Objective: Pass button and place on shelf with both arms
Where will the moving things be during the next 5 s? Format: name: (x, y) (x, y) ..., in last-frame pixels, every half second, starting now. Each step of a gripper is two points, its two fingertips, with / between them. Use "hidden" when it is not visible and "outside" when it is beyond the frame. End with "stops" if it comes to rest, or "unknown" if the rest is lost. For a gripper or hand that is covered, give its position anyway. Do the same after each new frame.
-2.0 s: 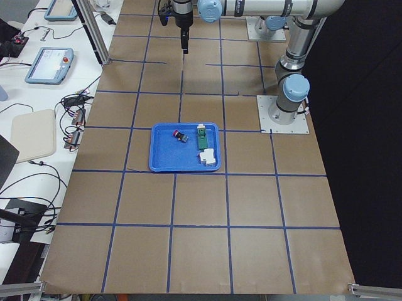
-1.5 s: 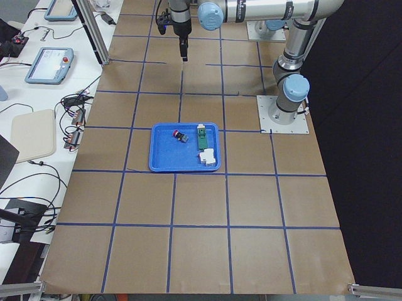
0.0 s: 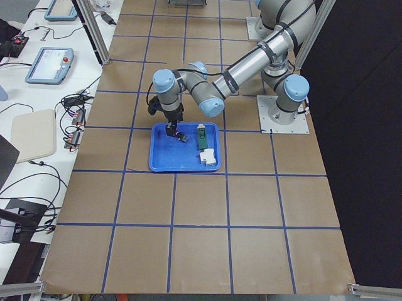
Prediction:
red and black push button: (181, 136) (181, 136) (181, 136) (181, 136) (181, 137) (180, 138) (175, 136) (172, 108) (170, 79) (168, 60) hidden
robot's left gripper: (175, 136)/(181, 122) (173, 143)/(184, 130) (176, 145)/(187, 133) (183, 148)/(192, 136) (183, 146)/(191, 135) (184, 144)/(190, 137) (179, 142)/(184, 136) (170, 121)/(176, 117) (168, 86)/(175, 82) (169, 50)/(176, 48) (177, 17)/(185, 16)

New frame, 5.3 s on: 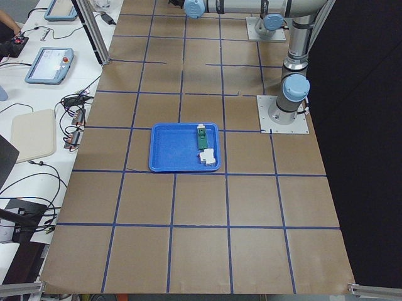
robot's left gripper: (182, 10)/(190, 9) (184, 7)/(191, 7) (184, 5)/(191, 6) (186, 3)/(194, 3) (188, 2)/(196, 3) (190, 1)/(197, 2) (190, 1)/(198, 2) outside/(201, 0) (182, 9)/(199, 7) (178, 34)/(193, 27) (183, 51)/(197, 43)

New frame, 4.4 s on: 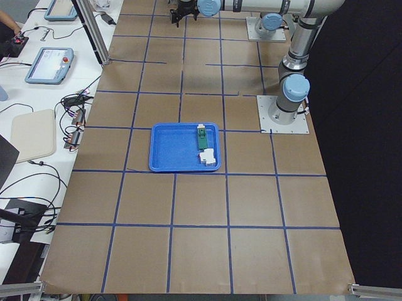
robot's left gripper: (179, 26)/(195, 20) (182, 48)/(196, 40) (183, 56)/(197, 49) (184, 58)/(194, 49) (186, 57)/(191, 46) (187, 58)/(189, 46) (186, 55)/(186, 43) stops

